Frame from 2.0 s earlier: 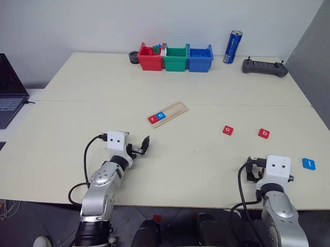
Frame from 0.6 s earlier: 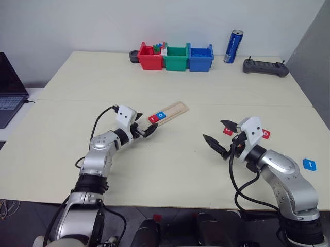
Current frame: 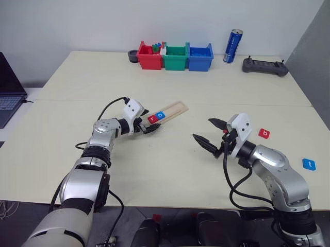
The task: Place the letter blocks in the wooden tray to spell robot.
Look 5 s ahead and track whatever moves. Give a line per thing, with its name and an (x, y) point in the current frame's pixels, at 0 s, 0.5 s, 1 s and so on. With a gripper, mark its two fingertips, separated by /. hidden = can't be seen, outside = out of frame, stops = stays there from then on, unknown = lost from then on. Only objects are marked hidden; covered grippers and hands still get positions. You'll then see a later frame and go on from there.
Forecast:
wooden tray: (167, 114) (167, 114) (167, 114) (166, 113) (169, 115) (178, 129) (185, 143) (189, 152) (189, 152) (189, 152) (196, 152)
red letter r block: (153, 119) (153, 119) (153, 119) (154, 119) (155, 120) (162, 131) (166, 142) (169, 149) (169, 149) (170, 149) (175, 149)
blue letter o block: (160, 115) (160, 115) (160, 115) (160, 114) (163, 115) (171, 129) (177, 142) (181, 150) (181, 150) (181, 150) (187, 149)
left gripper: (149, 111)/(161, 124) (148, 112)/(160, 125) (150, 115)/(161, 126) (150, 115)/(161, 124) (152, 116)/(163, 126) (160, 126)/(167, 140) (166, 136)/(169, 153) (170, 142)/(171, 161) (171, 141)/(172, 161) (172, 142)/(173, 160) (177, 142)/(178, 160)
right gripper: (192, 134)/(208, 119) (194, 132)/(210, 118) (196, 131)/(212, 117) (198, 130)/(215, 117) (198, 129)/(215, 116) (201, 144)/(215, 126) (203, 156)/(214, 134) (204, 162)/(213, 138) (204, 160)/(213, 137) (204, 158)/(213, 135) (206, 158)/(215, 135)

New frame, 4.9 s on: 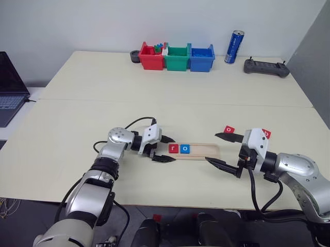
wooden tray: (194, 151) (203, 153) stops
red letter r block: (173, 149) (183, 149) stops
blue letter o block: (185, 149) (194, 150) stops
red letter b block: (264, 134) (264, 134) (264, 134) hidden (264, 134) (263, 133) (262, 132) (261, 134) (260, 141) (249, 154) (245, 158)
left gripper: (175, 142)/(176, 160) (185, 142)/(185, 161) (181, 136)/(182, 157) (181, 133)/(182, 156) (181, 134)/(183, 157) (183, 135)/(186, 157) stops
right gripper: (205, 157)/(214, 135) (208, 160)/(218, 137) (217, 151)/(230, 133) (225, 136)/(243, 124) (233, 129)/(252, 122) (247, 133)/(268, 130) (252, 132)/(273, 134) (252, 132)/(269, 136) (254, 139)/(266, 143) (244, 153)/(255, 156) (239, 152)/(253, 150)

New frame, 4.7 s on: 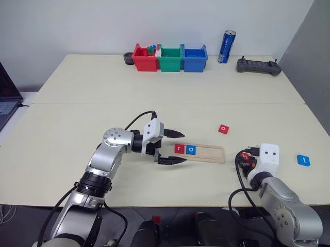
red letter b block: (245, 157) (246, 159) (247, 160) (247, 160) (247, 160) (244, 157) (226, 145) (209, 146) (207, 149) stops
right gripper: (239, 156)/(251, 158) (239, 149)/(255, 145) (240, 141)/(259, 131) (239, 157)/(249, 139) (242, 169)/(244, 149) (242, 164)/(243, 151) (225, 151)/(226, 140) (208, 152)/(209, 141) (206, 155)/(207, 144) (207, 155)/(208, 144) (211, 150)/(216, 140)

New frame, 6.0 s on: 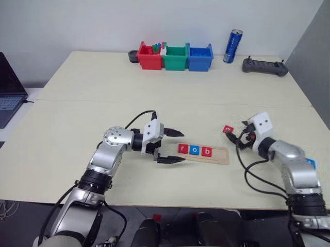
red letter o block: (228, 130) (228, 130) (229, 130) (231, 135) (235, 146) (239, 157) (239, 158) (239, 158) (239, 158) (230, 156) (220, 153)
right gripper: (225, 132)/(242, 121) (221, 134)/(235, 125) (223, 133)/(233, 126) (226, 138)/(234, 131) (229, 150)/(237, 141) (233, 163)/(240, 152) (234, 165)/(240, 152) (236, 165)/(240, 152) (239, 165)/(239, 153) (230, 162)/(231, 151) (220, 159)/(221, 148)

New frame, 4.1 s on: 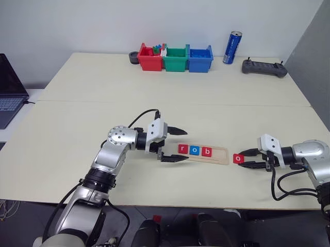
red letter o block: (238, 158) (228, 155) (219, 152) (218, 152) (219, 153) (219, 153) (219, 153) (218, 153) (214, 153) (210, 152) (210, 152)
right gripper: (238, 164)/(239, 153) (228, 161)/(229, 150) (218, 158)/(219, 147) (217, 158)/(218, 147) (218, 159)/(219, 143) (220, 159)/(221, 143) (222, 156)/(222, 148) (223, 154)/(223, 152) (219, 154)/(219, 152) (219, 152)/(219, 150) (238, 147)/(241, 141)

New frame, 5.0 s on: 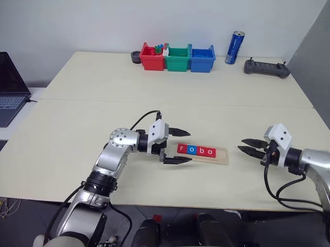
blue letter t block: hidden hidden hidden (309, 164) (310, 164) (287, 158) (240, 150) (242, 155) stops
left gripper: (191, 135)/(192, 159) (197, 135)/(199, 160) (203, 135)/(206, 161) (207, 135)/(210, 162) (206, 135)/(209, 161) (205, 133)/(207, 159) (202, 133)/(204, 159) stops
right gripper: (238, 147)/(241, 141) (258, 152)/(269, 148) (278, 157)/(298, 154) (292, 160)/(316, 158) (299, 161)/(317, 160) (280, 157)/(292, 159) (235, 149)/(246, 151) (238, 151)/(252, 152) (242, 135)/(268, 133) (237, 151)/(250, 136) (240, 164)/(243, 146)

